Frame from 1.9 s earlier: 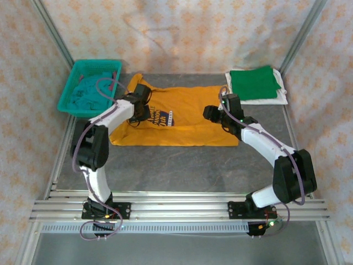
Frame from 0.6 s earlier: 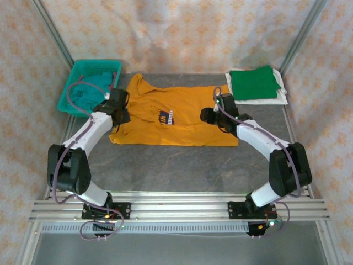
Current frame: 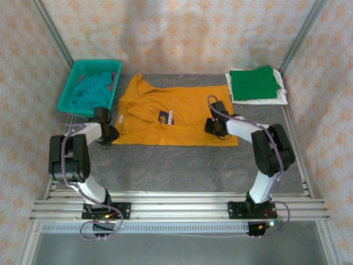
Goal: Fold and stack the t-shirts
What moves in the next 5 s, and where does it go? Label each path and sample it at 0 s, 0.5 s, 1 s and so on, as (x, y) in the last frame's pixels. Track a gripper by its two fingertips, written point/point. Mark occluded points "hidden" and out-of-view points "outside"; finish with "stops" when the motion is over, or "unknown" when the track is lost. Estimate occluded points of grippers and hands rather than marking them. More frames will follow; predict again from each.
orange t-shirt: (176, 115) (177, 121) (177, 127) (178, 128) (178, 128) (178, 127) (179, 127) (179, 126) (177, 129) (176, 132) (176, 133)
robot's left gripper: (110, 141)/(114, 137) (110, 149)/(114, 144) (104, 145)/(109, 141) (120, 140)/(125, 137) (114, 147)/(119, 143) (114, 145)/(119, 141) (111, 143)/(117, 140) (123, 138)/(129, 135) (120, 143)/(125, 139) (119, 141)/(125, 137) (130, 88)/(141, 86)
robot's right gripper: (208, 129)/(213, 130) (214, 138)/(217, 140) (209, 130)/(214, 132) (150, 127)/(158, 124) (151, 130)/(154, 128) (158, 124)/(160, 123) (170, 122)/(174, 122) (204, 121)/(207, 121) (214, 128)/(216, 129) (214, 130)/(218, 132) (211, 110)/(219, 113)

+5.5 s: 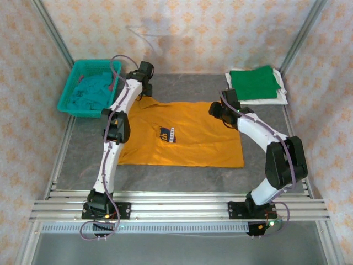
robot's left gripper: (137, 92)/(146, 93) (140, 93)/(148, 93) (142, 95)/(145, 95) (142, 91)/(142, 91) (136, 88)/(143, 87) (138, 92)/(146, 90) (140, 94)/(144, 94) (142, 94)/(143, 94) (143, 92)/(143, 92) (138, 84)/(141, 83) (138, 92)/(144, 89)
robot's right gripper: (213, 109)/(221, 112) (214, 109)/(222, 112) (214, 109)/(222, 111) (213, 109)/(221, 112) (213, 109)/(221, 112) (212, 109)/(220, 112) (211, 109)/(219, 112) (210, 109)/(218, 112) (210, 109)/(219, 112) (221, 102)/(229, 107) (218, 107)/(226, 111)

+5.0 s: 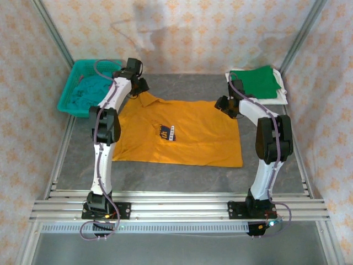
robot's left gripper: (138, 92)/(144, 89) (143, 97)/(145, 96) (143, 93)/(143, 93) (141, 96)/(141, 96) (138, 99)/(138, 99) (137, 104)/(137, 104) (133, 100)/(133, 100) (131, 90)/(131, 90) (132, 107)/(132, 107) (134, 107)/(134, 107) (133, 115)/(133, 115)
robot's right gripper: (218, 107)/(226, 111) (217, 107)/(225, 112) (217, 107)/(225, 112) (219, 101)/(227, 106) (222, 97)/(231, 101) (226, 101)/(226, 101) (230, 99)/(230, 99) (227, 87)/(227, 87) (230, 98)/(230, 98) (233, 100)/(233, 100) (233, 103)/(233, 103)

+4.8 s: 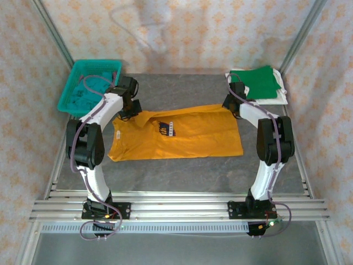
robot's left gripper: (133, 114)/(133, 114) (133, 117)/(133, 116) (127, 127)/(133, 125) (126, 124)/(132, 122) (126, 126)/(129, 124) (124, 118)/(124, 118) (123, 129)/(123, 129) (126, 131)/(126, 131) (129, 136)/(129, 136) (123, 154)/(127, 151) (141, 135)/(150, 135)
robot's right gripper: (233, 104)/(233, 104) (235, 106)/(235, 106) (236, 115)/(243, 118) (228, 115)/(235, 117) (227, 114)/(234, 117) (227, 114)/(234, 117) (227, 114)/(234, 117) (226, 114)/(234, 116) (226, 113)/(233, 116) (223, 113)/(231, 116) (205, 119)/(213, 121)

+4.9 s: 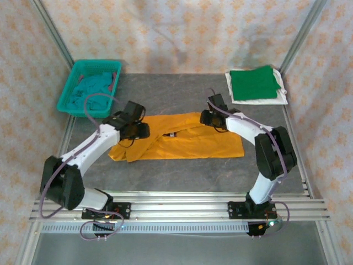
robot's left gripper: (137, 134)/(145, 132) (143, 140)/(147, 141) (145, 133)/(145, 133) (138, 134)/(144, 135) (131, 163)/(137, 162) (139, 157)/(144, 155) (141, 156)/(141, 156) (135, 147)/(135, 147) (132, 139)/(132, 139) (132, 130)/(132, 130) (133, 122)/(133, 122)
robot's right gripper: (204, 118)/(212, 120) (209, 115)/(217, 117) (219, 116)/(227, 119) (214, 118)/(222, 121) (176, 135)/(182, 137) (176, 136)/(182, 138) (176, 136)/(182, 138) (161, 139)/(166, 141) (148, 141)/(153, 144) (148, 140)/(152, 143) (143, 133)/(146, 136)

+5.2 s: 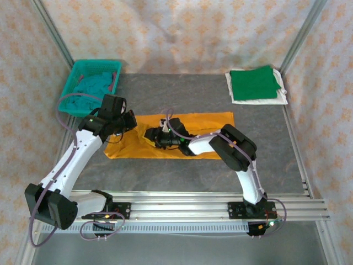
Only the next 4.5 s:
robot's left gripper: (133, 122)/(133, 122) (134, 122)/(134, 122) (134, 122)/(134, 122) (129, 127)/(129, 127) (124, 139)/(124, 139) (123, 157)/(123, 157) (117, 151)/(126, 147) (127, 126)/(134, 123) (124, 128)/(130, 126) (125, 129)/(131, 127)
robot's right gripper: (143, 136)/(146, 140) (141, 137)/(144, 142) (142, 135)/(143, 137) (149, 142)/(149, 142) (152, 144)/(152, 144) (157, 150)/(158, 150) (162, 132)/(167, 135) (211, 113)/(215, 114) (230, 131)/(235, 135) (224, 122)/(228, 127)

